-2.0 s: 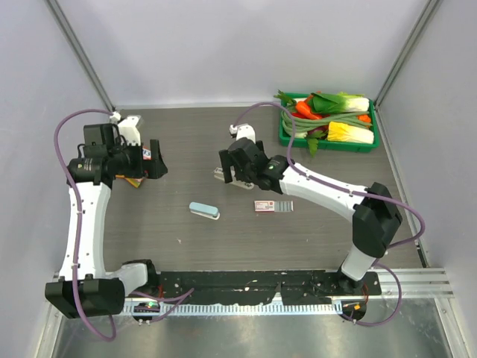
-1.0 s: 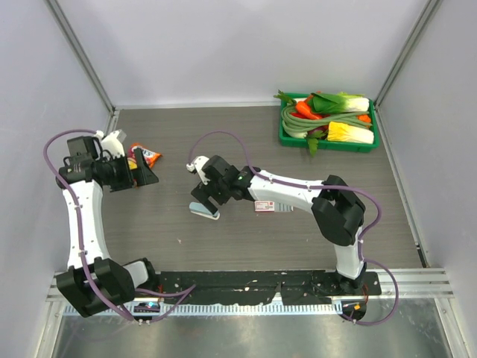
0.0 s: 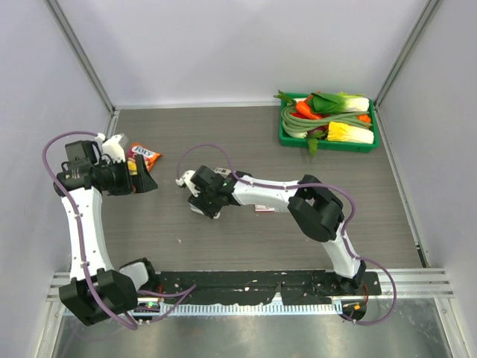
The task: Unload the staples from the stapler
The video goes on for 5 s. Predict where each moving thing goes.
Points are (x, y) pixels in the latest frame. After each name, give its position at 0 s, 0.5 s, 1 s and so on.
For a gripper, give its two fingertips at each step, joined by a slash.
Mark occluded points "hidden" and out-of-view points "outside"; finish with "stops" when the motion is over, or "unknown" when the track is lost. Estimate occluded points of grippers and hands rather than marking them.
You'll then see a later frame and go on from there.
light blue stapler: (205, 210) (203, 194) (195, 176) (194, 172) (194, 175) (196, 182) (203, 190) (208, 197) (210, 199) stops
robot's left gripper: (133, 187)/(156, 185) (149, 187)/(168, 185) (173, 183)/(183, 186) (190, 184)/(196, 189) (199, 186)/(201, 188) (198, 192)/(201, 195) (198, 202)/(201, 206) (194, 207)/(198, 212) (193, 204)/(193, 205) stops
robot's right gripper: (207, 214)/(212, 205) (206, 199)/(213, 193) (196, 180)/(200, 179) (193, 177)/(195, 177) (193, 181)/(196, 181) (196, 186)/(199, 185) (205, 196)/(208, 194) (211, 206)/(215, 204) (216, 211)/(220, 209) (218, 218)/(222, 215) (218, 216)/(223, 212)

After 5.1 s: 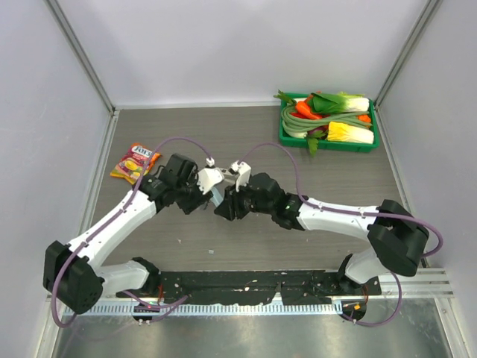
light blue stapler: (213, 199) (204, 195) (193, 195) (189, 195) (189, 195) (189, 195) (189, 195) (189, 195) (189, 195) hidden hidden
robot's left gripper: (191, 195)/(198, 206) (156, 178)/(180, 191) (141, 178)/(165, 183) (144, 180)/(168, 183) (145, 180)/(169, 183) (149, 182)/(171, 185) (150, 183)/(172, 188) (156, 185)/(177, 191) (177, 188)/(196, 196) (196, 192)/(214, 204) (207, 195)/(221, 208)
robot's right gripper: (215, 211)/(221, 207) (200, 197)/(207, 193) (193, 200)/(200, 195) (184, 201)/(198, 189) (213, 175)/(229, 164) (234, 178)/(248, 165) (235, 184)/(247, 172) (234, 184)/(240, 179) (237, 189)/(244, 187) (227, 185)/(232, 185) (220, 188)/(226, 188)

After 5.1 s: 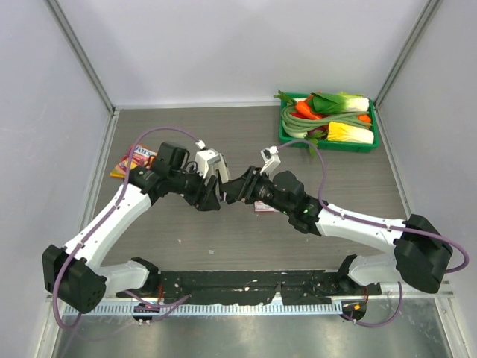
beige and black stapler: (224, 179) (226, 186) (229, 195) (244, 203) (244, 197) (231, 182) (216, 176) (208, 177) stops
silver staple strip: hidden hidden hidden (231, 220) (233, 231) stops
robot's left gripper: (211, 198)/(219, 206) (208, 201)/(211, 204) (196, 201)/(198, 204) (204, 193)/(205, 196) (205, 191)/(207, 194) (195, 184)/(209, 208) (160, 175)/(184, 189) (153, 179)/(179, 190) (154, 180)/(180, 190) (157, 182)/(182, 192) (157, 183)/(182, 194)
robot's right gripper: (221, 187)/(226, 187) (222, 189)/(227, 189) (230, 211)/(235, 209) (248, 221)/(253, 219) (250, 222)/(256, 219) (232, 188)/(239, 185) (218, 185)/(224, 181) (207, 181)/(216, 176) (218, 177)/(235, 166) (255, 204)/(271, 189) (259, 212)/(273, 195)

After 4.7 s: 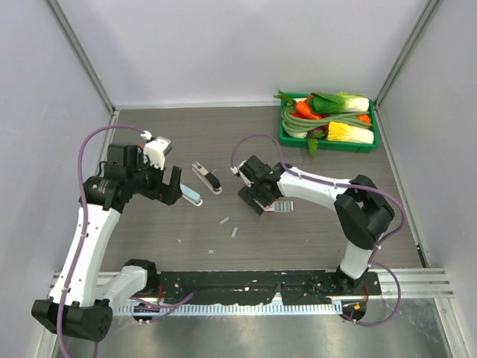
red and white staple box: (274, 206) (274, 206) (274, 206) (271, 209) (260, 215) (251, 223) stops
robot's left gripper: (157, 182)/(182, 193) (157, 182)/(181, 193) (157, 180)/(182, 191) (157, 178)/(181, 189) (156, 177)/(181, 189) (153, 179)/(179, 191) (163, 188)/(186, 200) (197, 203)/(213, 219) (214, 210)/(227, 228) (221, 210)/(229, 224) (225, 214)/(230, 223)
robot's right gripper: (260, 210)/(275, 194) (261, 214)/(274, 197) (261, 214)/(273, 198) (258, 213)/(267, 202) (247, 217)/(255, 207) (237, 229)/(244, 216) (243, 208)/(255, 194) (271, 224)/(284, 222) (271, 217)/(285, 219) (276, 208)/(287, 210) (278, 209)/(287, 210)

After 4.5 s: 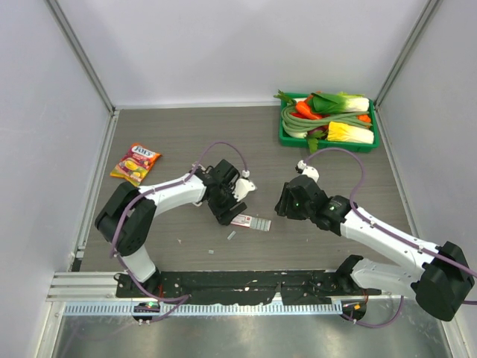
silver staple strip: hidden hidden hidden hidden hidden hidden hidden hidden (219, 163) (225, 160) (229, 160)
robot's left gripper: (221, 210)/(229, 224) (225, 214)/(230, 223) (225, 215)/(230, 225) (226, 217)/(228, 223) (221, 220)/(224, 227) (219, 217)/(225, 231) (224, 215)/(229, 223) (226, 217)/(227, 220) (225, 173)/(227, 175) (235, 159)/(236, 159) (234, 152)/(234, 152)
robot's right gripper: (276, 208)/(287, 210) (278, 209)/(287, 210) (278, 208)/(287, 209) (278, 208)/(285, 209) (276, 209)/(284, 210) (275, 209)/(283, 210) (275, 209)/(283, 210) (275, 209)/(283, 210) (261, 203)/(274, 203) (241, 166)/(252, 162) (238, 163)/(244, 159)

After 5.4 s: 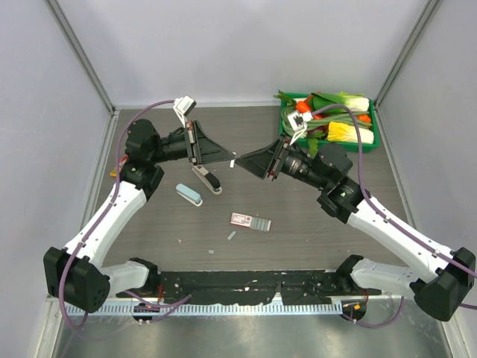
silver staple strip: (233, 160) (233, 160) (233, 159) (232, 159) (232, 158) (232, 159) (232, 159) (246, 171) hidden hidden hidden
robot's left gripper: (234, 154)/(234, 154) (234, 154)/(234, 153) (234, 153)/(234, 152) (234, 152)/(234, 152) (234, 152)/(234, 152) (234, 154)/(234, 154) (233, 155)/(233, 154) (224, 144)/(231, 150) (229, 189)/(239, 208) (235, 203)/(236, 226) (245, 208)/(244, 231)
robot's right gripper: (236, 160)/(241, 156) (234, 160)/(237, 157) (232, 157)/(234, 156) (229, 160)/(231, 159) (229, 162)/(231, 161) (230, 161)/(232, 160) (231, 161)/(232, 160) (244, 173)/(246, 173) (279, 181)/(283, 181) (291, 181)/(295, 182) (290, 182)/(294, 182)

